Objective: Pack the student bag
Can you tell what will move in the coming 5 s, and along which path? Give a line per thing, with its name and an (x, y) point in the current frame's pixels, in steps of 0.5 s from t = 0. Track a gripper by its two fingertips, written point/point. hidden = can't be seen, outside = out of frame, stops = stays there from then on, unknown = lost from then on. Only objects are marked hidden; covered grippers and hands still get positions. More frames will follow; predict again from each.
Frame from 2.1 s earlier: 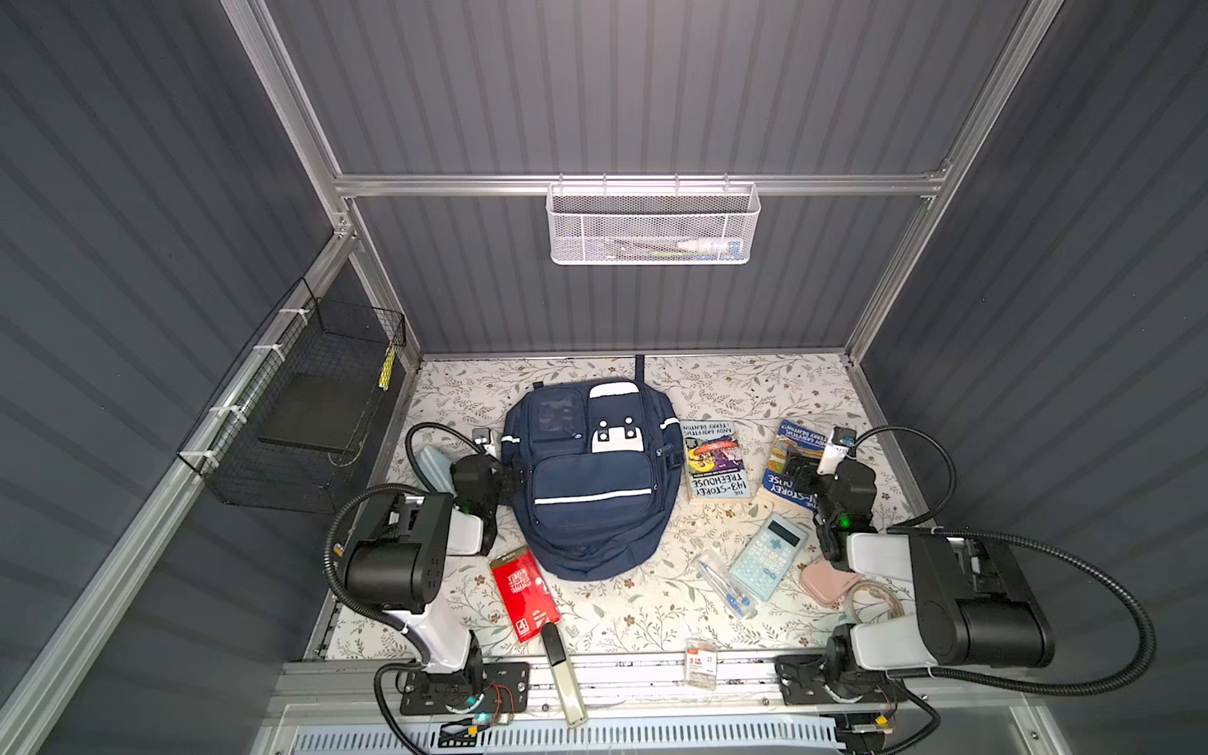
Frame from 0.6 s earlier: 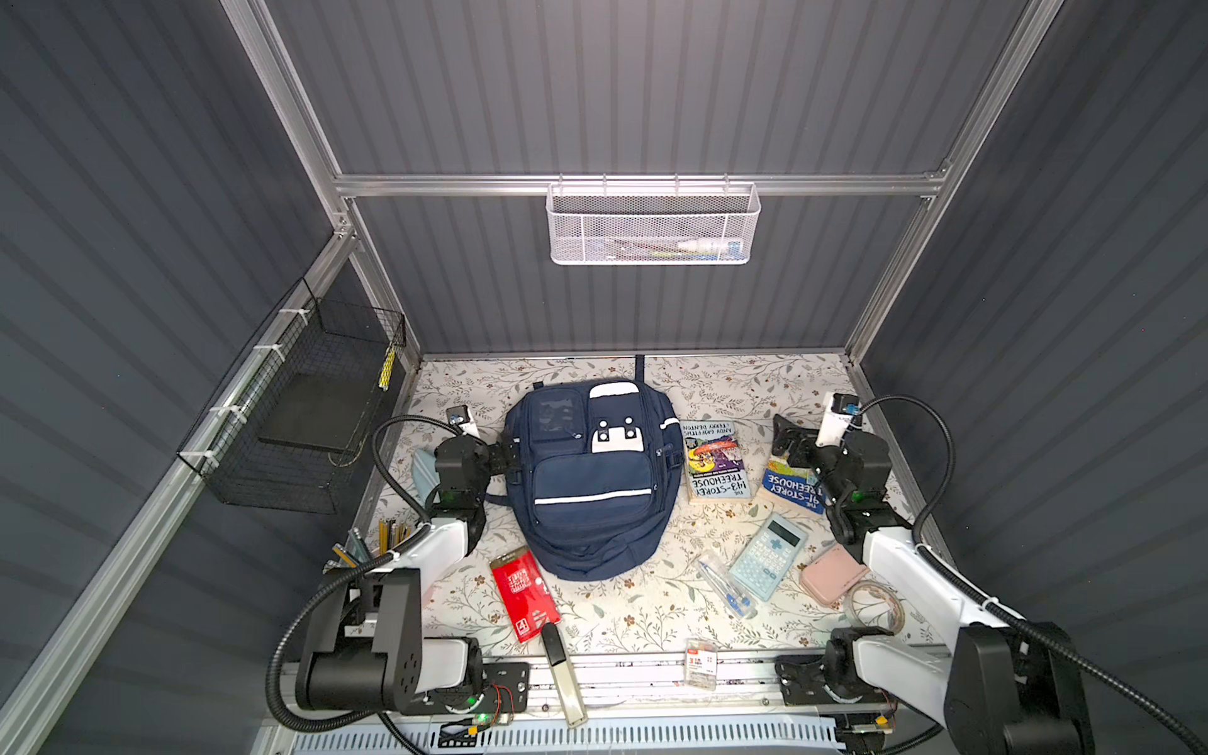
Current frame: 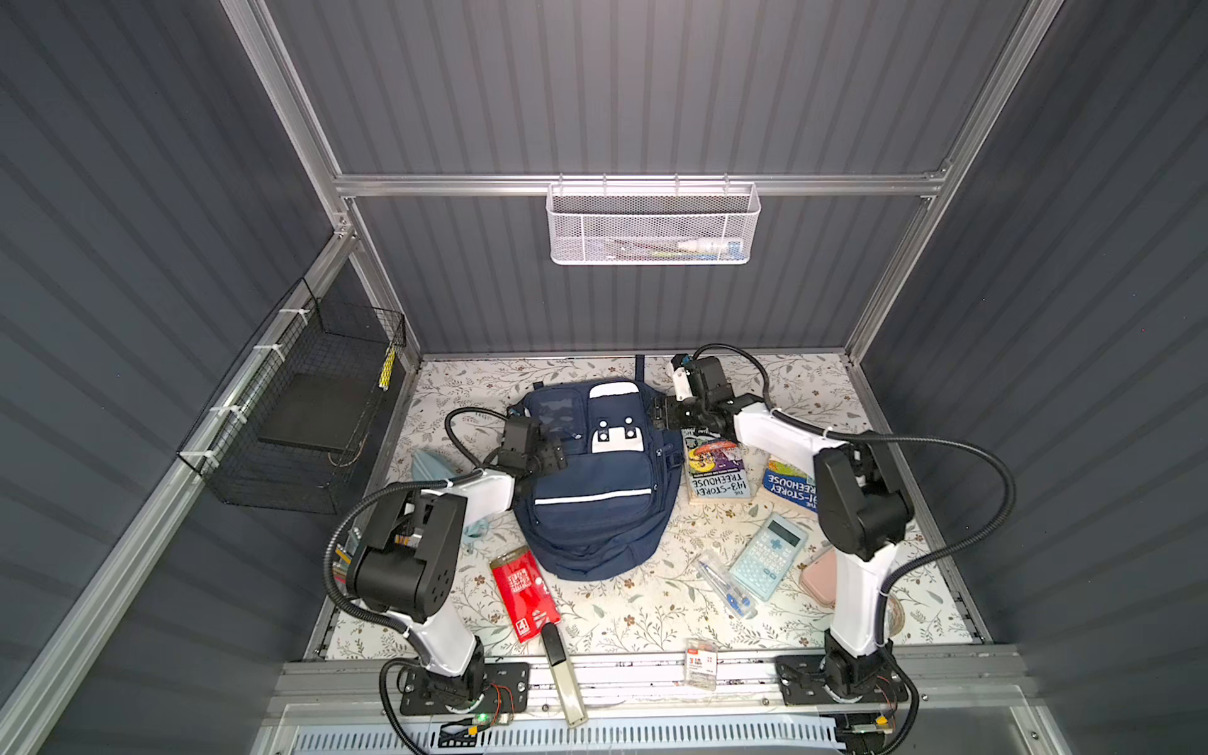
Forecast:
navy blue backpack: (593, 474) (597, 453) (581, 447) (586, 446) (588, 445) (580, 445) (567, 444) (560, 441) (558, 437) stops
light blue paperback book: (713, 459) (721, 464) (725, 476) (726, 477) (727, 478) stops
robot's left gripper: (525, 457)/(559, 448) (544, 421)/(562, 417) (546, 394)/(577, 387) (559, 430)/(589, 424) (564, 477)/(589, 469) (564, 435)/(583, 428) (590, 444)/(612, 444) (613, 497)/(634, 500) (629, 476)/(638, 478) (604, 479)/(604, 479) (611, 487)/(633, 491)
robot's right gripper: (645, 413)/(676, 409) (670, 422)/(673, 422) (658, 442)/(678, 437) (667, 467)/(674, 445) (666, 480)/(664, 459) (656, 462)/(656, 462) (640, 460)/(640, 460) (641, 463)/(641, 463) (638, 464)/(638, 464) (643, 460)/(643, 460) (633, 465)/(633, 465)

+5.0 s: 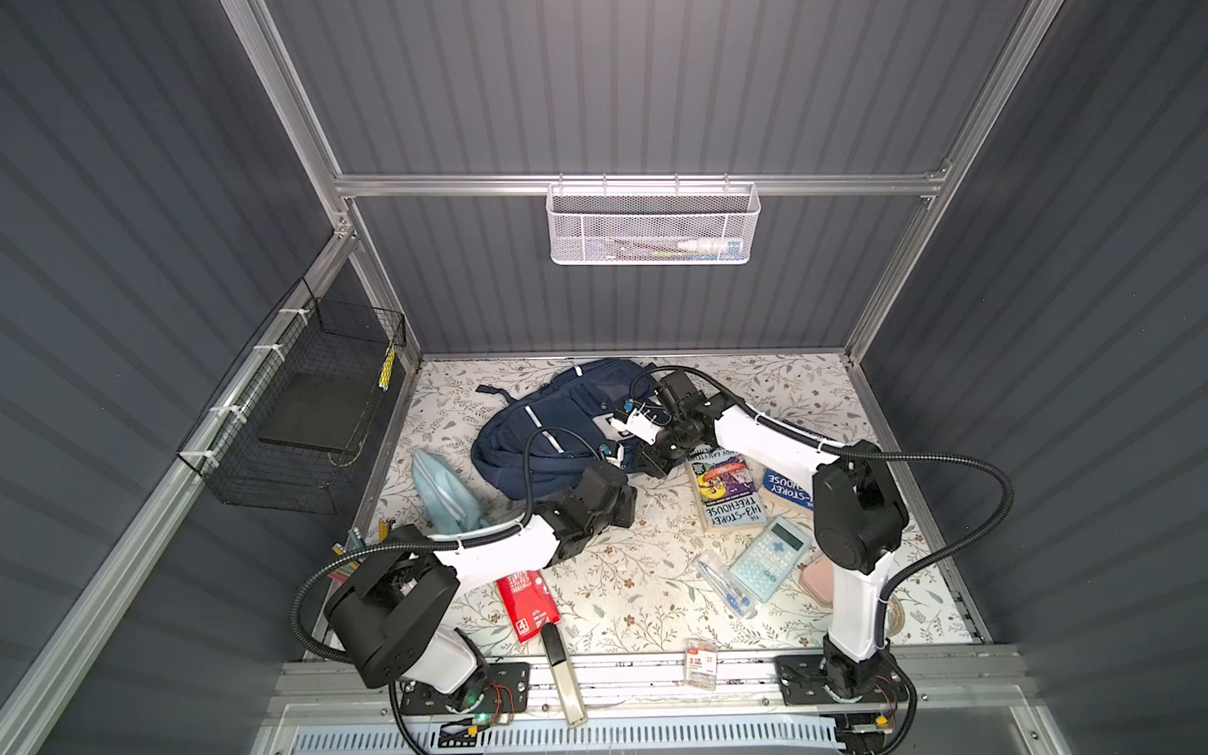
navy blue backpack: (561, 430) (559, 430) (561, 427) (568, 426) (576, 425) (579, 426) (590, 429) (603, 432) (610, 432) (611, 431) (591, 436)
robot's left gripper: (611, 487)/(633, 491) (613, 475)/(617, 475) (601, 480)/(603, 480) (563, 477)/(564, 477) (580, 490)/(581, 489) (582, 495)/(583, 495) (539, 479)/(540, 479) (583, 500)/(584, 500) (588, 497)/(589, 497) (559, 489)/(560, 489) (595, 508)/(596, 508)
robot's right gripper: (633, 465)/(633, 465) (629, 467)/(629, 467) (630, 467)/(630, 467) (640, 464)/(640, 463) (622, 477)/(631, 446) (599, 475)/(599, 475) (626, 470)/(626, 470) (623, 480)/(627, 451) (601, 488)/(601, 487) (618, 476)/(618, 475) (638, 476)/(645, 452)

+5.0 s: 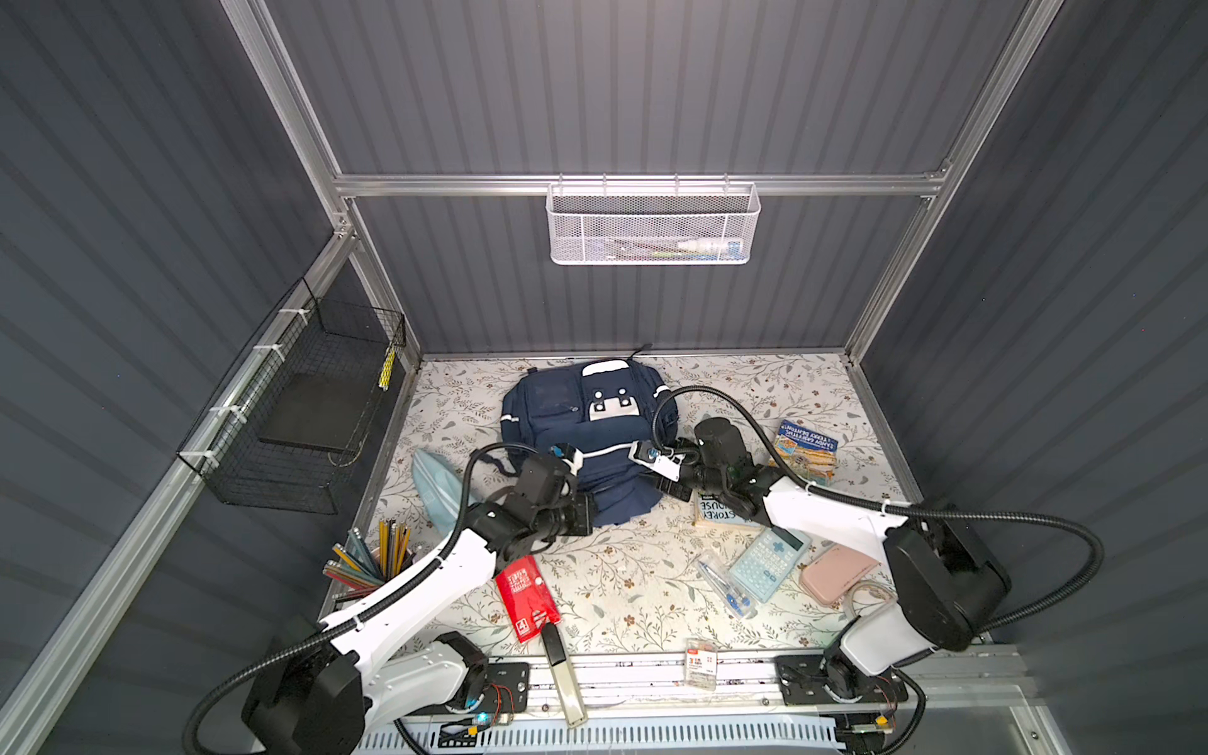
robot's left gripper: (595, 508)/(596, 508) (608, 512)/(609, 512) (586, 502)/(586, 502) (546, 485)/(547, 485) (571, 499)/(572, 499) (570, 503)/(571, 503) (526, 480)/(527, 480) (495, 476)/(517, 466) (578, 456)/(620, 456) (691, 463)/(721, 468) (703, 468)/(725, 472)
robot's right gripper: (638, 476)/(645, 452) (615, 506)/(618, 486) (625, 494)/(626, 493) (639, 483)/(639, 482) (590, 506)/(597, 473) (582, 503)/(582, 502) (586, 518)/(586, 518) (580, 548)/(581, 521) (637, 469)/(668, 446) (729, 486)/(764, 492) (744, 503)/(773, 516)

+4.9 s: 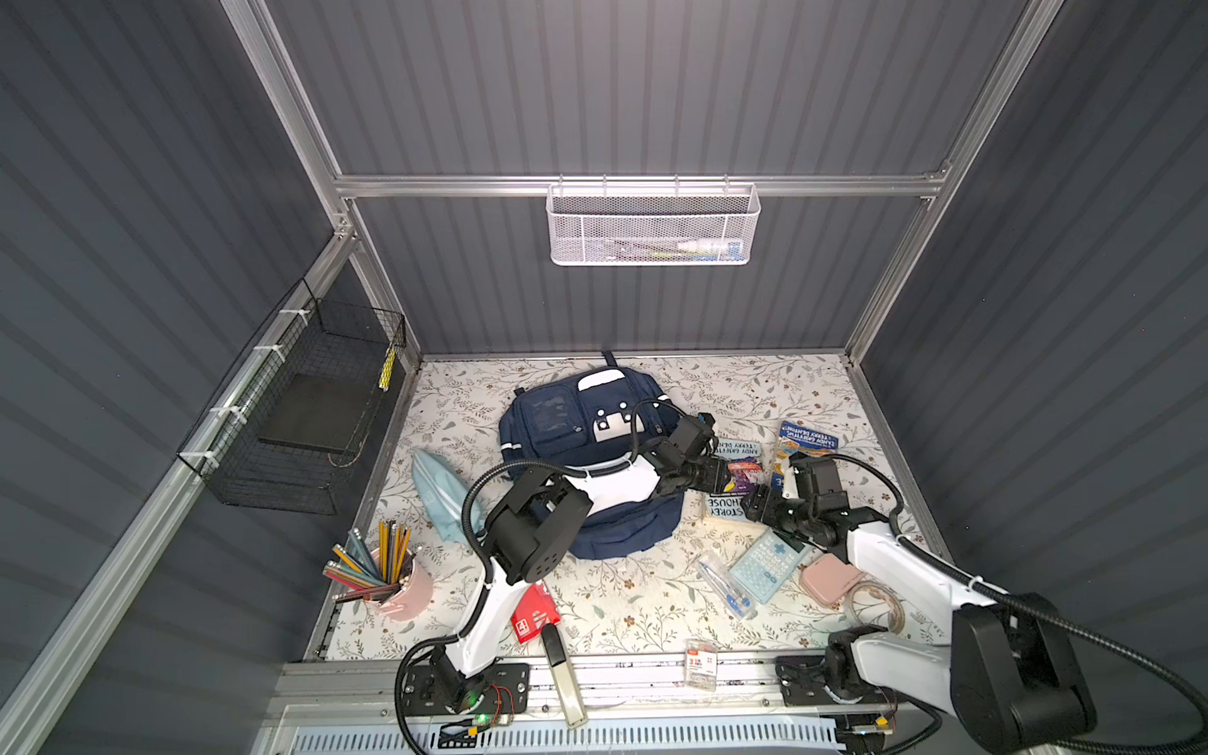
light blue paperback book: (734, 479) (734, 479) (729, 474) (732, 466) (744, 464) (742, 468) (736, 474) (677, 478) (638, 466) hidden hidden
robot's left gripper: (705, 469)/(727, 474) (696, 470)/(715, 473) (702, 473)/(708, 473) (692, 466)/(718, 467) (613, 423)/(647, 431) (596, 480)/(631, 508) (621, 468)/(622, 468) (620, 432)/(621, 432) (630, 423)/(631, 423) stops
robot's right gripper: (742, 502)/(772, 514) (738, 495)/(766, 509) (727, 479)/(743, 494) (735, 482)/(739, 484) (747, 481)/(751, 483) (747, 486)/(751, 488) (740, 493)/(744, 495) (684, 496)/(687, 499) (637, 456)/(639, 459) (594, 431)/(597, 434) (601, 441)/(617, 453)

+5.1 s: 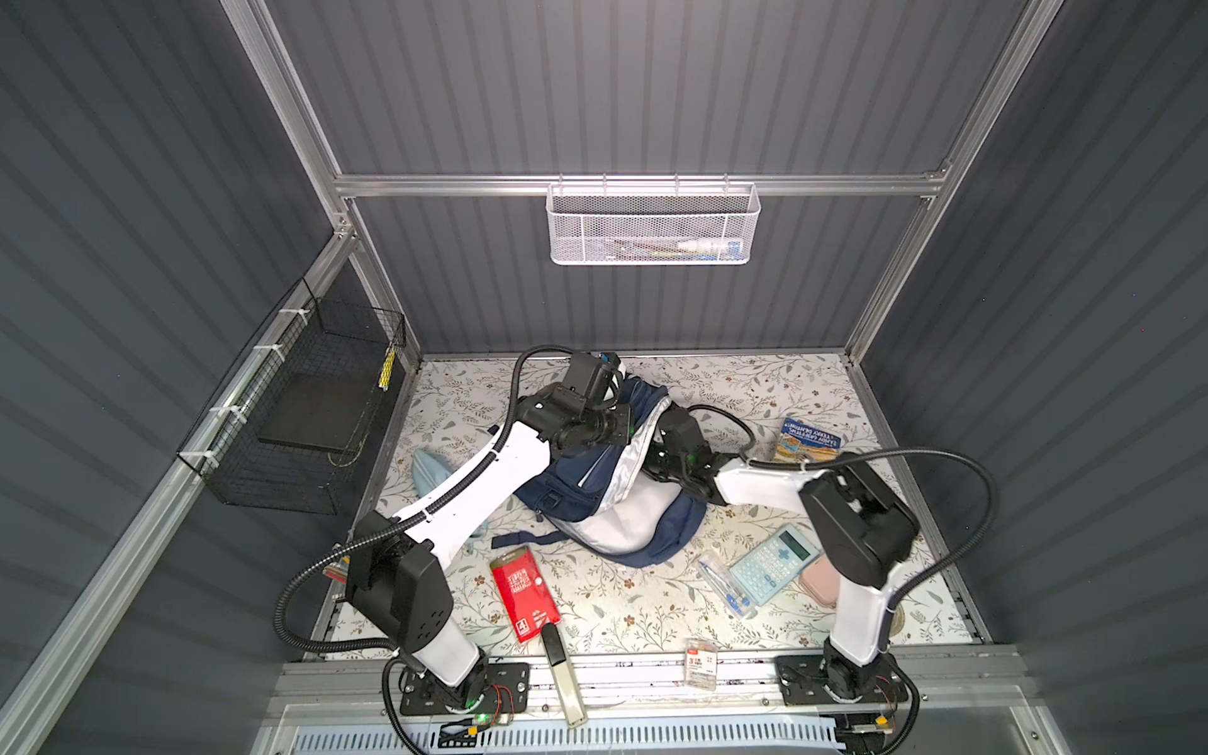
dark blue and yellow paperback book: (802, 466) (802, 466) (802, 466) (802, 466) (801, 463) (769, 465) stops
robot's left gripper: (626, 422)/(627, 422) (626, 445)/(633, 445) (681, 433)/(724, 442) (744, 460)/(775, 469) (757, 465)/(781, 471) (731, 471)/(747, 474) (717, 469)/(746, 476) (726, 461)/(738, 464) (728, 459)/(735, 459) (723, 450)/(748, 451) (651, 410)/(682, 420)
robot's right gripper: (611, 443)/(628, 455) (701, 453)/(732, 466) (824, 458)/(854, 489) (825, 463)/(853, 491) (809, 465)/(833, 486) (767, 471)/(786, 487) (773, 475)/(792, 494) (766, 475)/(782, 493) (761, 474)/(769, 485) (776, 460)/(780, 465) (787, 462)/(792, 465)

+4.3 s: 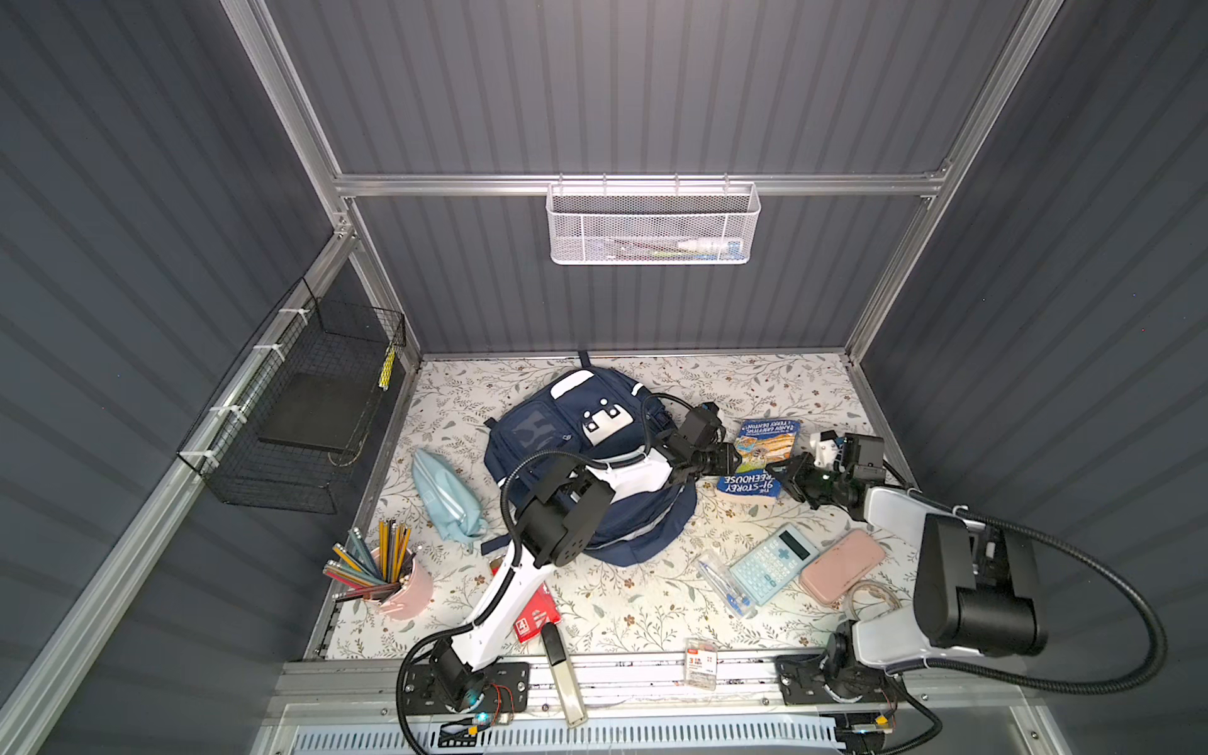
dark blue and yellow paperback book: (759, 459) (762, 463) (765, 467) (763, 474) (740, 481) (681, 481) (632, 461) hidden hidden hidden hidden
robot's left gripper: (725, 459)/(741, 460) (701, 409)/(731, 415) (612, 476)/(644, 493) (614, 483)/(649, 505) (637, 468)/(637, 468) (617, 428)/(618, 429) (624, 422)/(626, 422) (629, 418)/(630, 419) (634, 426)/(636, 426) (644, 443)/(656, 445) (595, 431)/(640, 433)
robot's right gripper: (767, 469)/(770, 474) (786, 455)/(791, 459) (779, 478)/(783, 481) (774, 489)/(778, 493) (752, 495)/(756, 499) (695, 493)/(698, 497) (628, 446)/(632, 450) (599, 431)/(604, 435) (617, 441)/(633, 453) (683, 492)/(702, 503) (644, 543)/(669, 545)

